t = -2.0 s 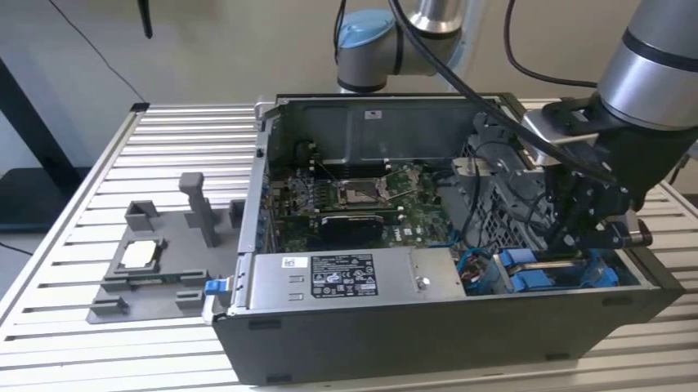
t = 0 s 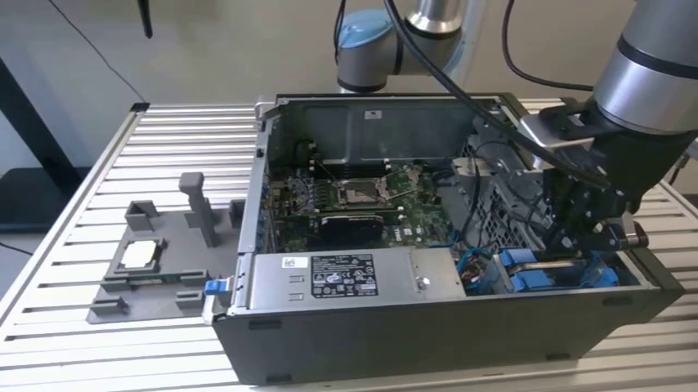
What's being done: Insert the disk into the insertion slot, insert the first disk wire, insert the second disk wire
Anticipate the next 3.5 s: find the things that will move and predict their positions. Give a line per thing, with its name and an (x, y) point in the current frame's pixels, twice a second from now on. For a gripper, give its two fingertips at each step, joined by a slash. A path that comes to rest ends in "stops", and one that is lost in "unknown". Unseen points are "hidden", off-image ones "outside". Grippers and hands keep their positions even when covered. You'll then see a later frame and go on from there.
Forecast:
gripper: (555, 241)/(558, 246) (552, 236)/(562, 251) (558, 227)/(568, 242) (566, 216)/(576, 231) (570, 211)/(581, 227) (572, 210)/(583, 226) stops

